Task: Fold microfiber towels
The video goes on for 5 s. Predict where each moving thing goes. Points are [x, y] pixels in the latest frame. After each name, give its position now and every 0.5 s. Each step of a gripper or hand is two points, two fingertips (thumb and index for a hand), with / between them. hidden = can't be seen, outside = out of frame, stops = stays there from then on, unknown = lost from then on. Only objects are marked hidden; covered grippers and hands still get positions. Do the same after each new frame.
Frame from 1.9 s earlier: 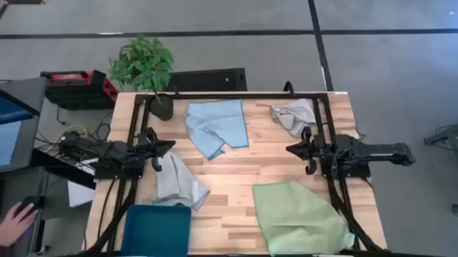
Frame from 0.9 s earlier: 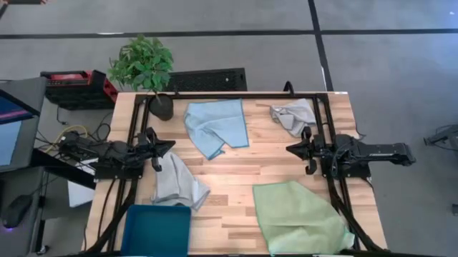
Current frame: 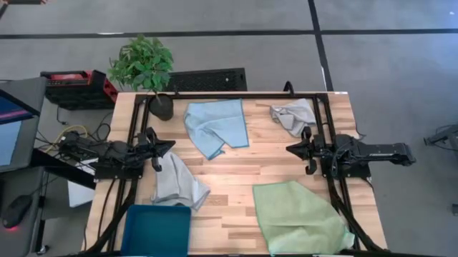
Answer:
robot's left gripper: [176, 142]/[176, 142] [176, 142]/[176, 142] [176, 142]/[176, 142] [174, 140]/[174, 140] [168, 130]/[168, 130] [174, 131]/[174, 131] stops
robot's right gripper: [286, 149]/[286, 147] [286, 149]/[286, 147] [286, 149]/[286, 147] [294, 140]/[294, 138] [300, 120]/[300, 120] [292, 127]/[293, 126] [292, 131]/[294, 130] [292, 119]/[298, 120] [288, 118]/[294, 120] [289, 122]/[296, 123] [283, 124]/[289, 125]

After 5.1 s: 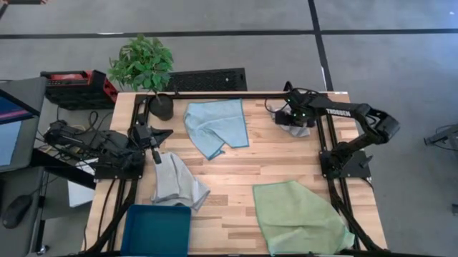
light gray microfiber towel: [293, 118] [289, 118] [284, 119] [277, 122] [268, 129] [260, 140] [257, 147] [257, 148] [257, 148] [256, 146] [255, 142]
robot's left gripper: [174, 131]/[174, 131] [174, 131]/[174, 131] [174, 130]/[174, 130] [174, 129]/[175, 131] [192, 130]/[195, 134] [219, 141]/[220, 145] [245, 137]/[246, 142] [246, 134]/[247, 138] [246, 136]/[247, 140] [246, 137]/[246, 137] [234, 126]/[234, 126]
robot's right gripper: [282, 125]/[287, 125] [281, 127]/[284, 127] [272, 118]/[272, 118] [269, 113]/[269, 113] [263, 122]/[263, 122] [260, 145]/[260, 145] [260, 149]/[260, 149] [260, 148]/[260, 148] [260, 148]/[260, 148] [263, 149]/[263, 149] [274, 147]/[274, 147]

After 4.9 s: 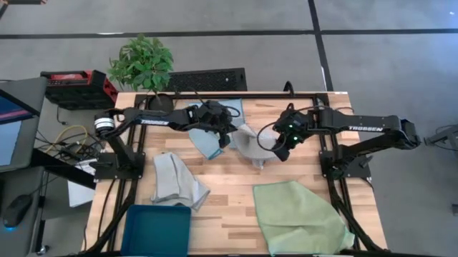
light gray microfiber towel: [255, 144] [254, 133] [253, 123] [250, 106] [250, 103] [247, 123] [235, 138] [231, 149] [232, 151] [234, 149] [237, 148]
robot's left gripper: [237, 128]/[237, 128] [220, 111]/[220, 111] [212, 99]/[212, 99] [206, 80]/[206, 80] [211, 87]/[211, 87] [212, 122]/[212, 122] [199, 145]/[199, 145] [192, 163]/[192, 163] [195, 152]/[195, 152] [206, 137]/[206, 137] [213, 128]/[213, 128]
robot's right gripper: [272, 150]/[272, 150] [280, 135]/[281, 135] [283, 118]/[283, 118] [291, 100]/[292, 99] [289, 99]/[290, 99] [286, 127]/[286, 127] [273, 163]/[273, 163] [264, 183]/[264, 183] [262, 182]/[262, 181] [266, 169]/[266, 169] [270, 158]/[271, 158]

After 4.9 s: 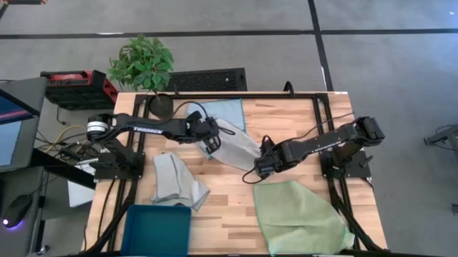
hand on the right: outside outside outside outside outside outside outside [423, 207]/[403, 195] [439, 228]/[424, 218] [431, 215]/[426, 210] [398, 175]/[392, 168]
robot's left gripper: [212, 130]/[212, 130] [215, 121]/[215, 121] [217, 122]/[219, 125] [217, 116]/[220, 122] [205, 120]/[208, 126] [200, 120]/[203, 126] stops
robot's right gripper: [271, 158]/[271, 158] [270, 157]/[271, 157] [268, 159]/[272, 156] [270, 159]/[278, 153] [247, 164]/[252, 156] [244, 161]/[249, 154] [247, 161]/[251, 155] [252, 153]/[256, 148] [252, 160]/[255, 155] [251, 162]/[254, 157] [252, 155]/[256, 150]

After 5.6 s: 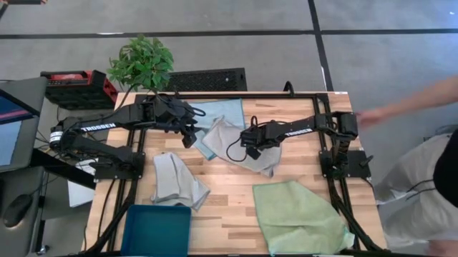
hand on the left: [429, 245]/[425, 253] [394, 232]/[394, 243] [376, 223]/[378, 236] [366, 218]/[368, 233] [366, 218]/[368, 233] [410, 220]/[409, 230] outside outside outside outside outside
robot's left gripper: [198, 122]/[201, 128] [195, 127]/[198, 133] [204, 140]/[206, 147] [208, 142]/[209, 148] [208, 142]/[209, 149] [208, 142]/[209, 149] [207, 143]/[209, 150] [220, 152]/[218, 160] [243, 154]/[242, 161] [244, 146]/[245, 152] [243, 145]/[245, 152]
robot's right gripper: [259, 143]/[263, 139] [255, 162]/[259, 156] [259, 178]/[261, 172] [261, 177]/[264, 171] [267, 175]/[268, 171] [269, 173]/[269, 172] [269, 161]/[269, 161] [267, 152]/[267, 152] [265, 150]/[265, 150] stops

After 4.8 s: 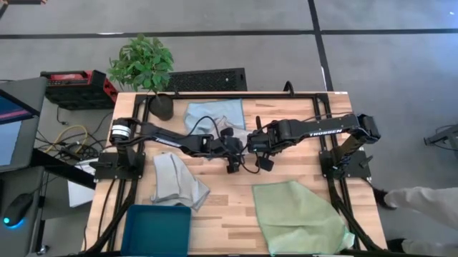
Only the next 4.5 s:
light gray microfiber towel: [240, 142] [240, 142] [240, 142] [240, 142] [240, 142] [241, 144] [248, 148] [251, 151] [249, 153] [244, 156]
hand on the right: outside outside outside outside outside outside outside [435, 206]/[427, 196] [427, 208]/[421, 202] [434, 214]/[430, 207]
robot's left gripper: [244, 147]/[245, 153] [243, 149]/[244, 156] [238, 147]/[239, 153] [234, 147]/[235, 153] [232, 145]/[233, 151] [228, 148]/[228, 148] [229, 143]/[229, 143] [227, 143]/[227, 143] [222, 145]/[222, 145] [220, 146]/[220, 146]
robot's right gripper: [266, 148]/[266, 148] [266, 148]/[266, 148] [266, 148]/[266, 148] [266, 148]/[266, 148] [265, 148]/[265, 148] [276, 147]/[276, 147] [265, 151]/[265, 149] [250, 152]/[251, 148] [242, 154]/[243, 149] [250, 149]/[251, 144]

